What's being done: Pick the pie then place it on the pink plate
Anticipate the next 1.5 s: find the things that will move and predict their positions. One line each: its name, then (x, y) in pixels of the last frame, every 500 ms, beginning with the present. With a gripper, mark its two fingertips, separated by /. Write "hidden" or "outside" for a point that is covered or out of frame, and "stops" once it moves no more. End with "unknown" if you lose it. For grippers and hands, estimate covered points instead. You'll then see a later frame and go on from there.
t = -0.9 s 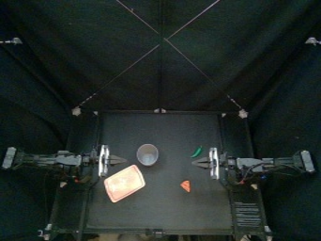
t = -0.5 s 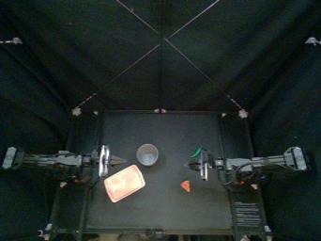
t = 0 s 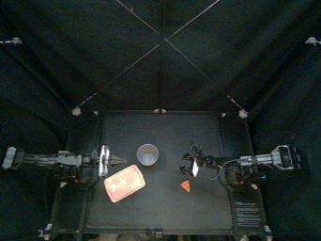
right gripper: (179, 171)/(181, 158) (193, 188)/(188, 178) (192, 189)/(188, 179) (189, 191)/(185, 181)

